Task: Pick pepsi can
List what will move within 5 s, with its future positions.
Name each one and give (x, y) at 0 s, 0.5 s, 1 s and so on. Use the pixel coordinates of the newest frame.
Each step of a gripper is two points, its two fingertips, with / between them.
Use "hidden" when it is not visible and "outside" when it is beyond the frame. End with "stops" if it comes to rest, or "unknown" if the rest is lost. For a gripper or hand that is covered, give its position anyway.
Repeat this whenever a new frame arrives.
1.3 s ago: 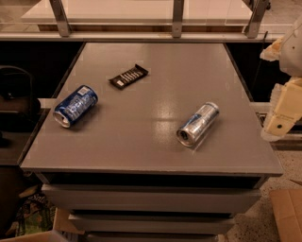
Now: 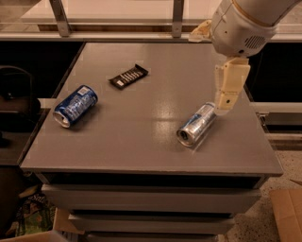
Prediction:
robot gripper: (190, 39)/(220, 113) (159, 30)/(200, 102) (129, 22)/(180, 91) (95, 16)/(156, 81) (59, 26)/(131, 82) (46, 52)/(120, 98) (42, 62)/(117, 105) (41, 70)/(113, 108) (42, 82)/(111, 113) (48, 91)/(108, 118) (53, 99)/(105, 124)

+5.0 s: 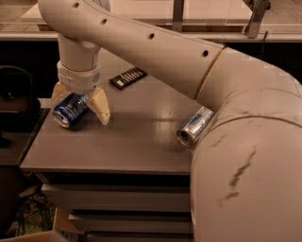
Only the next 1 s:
blue Pepsi can: (75, 106) (83, 105) (86, 100)
robot gripper: (53, 99)/(105, 124) (66, 105)/(95, 119) (68, 100)/(95, 113)

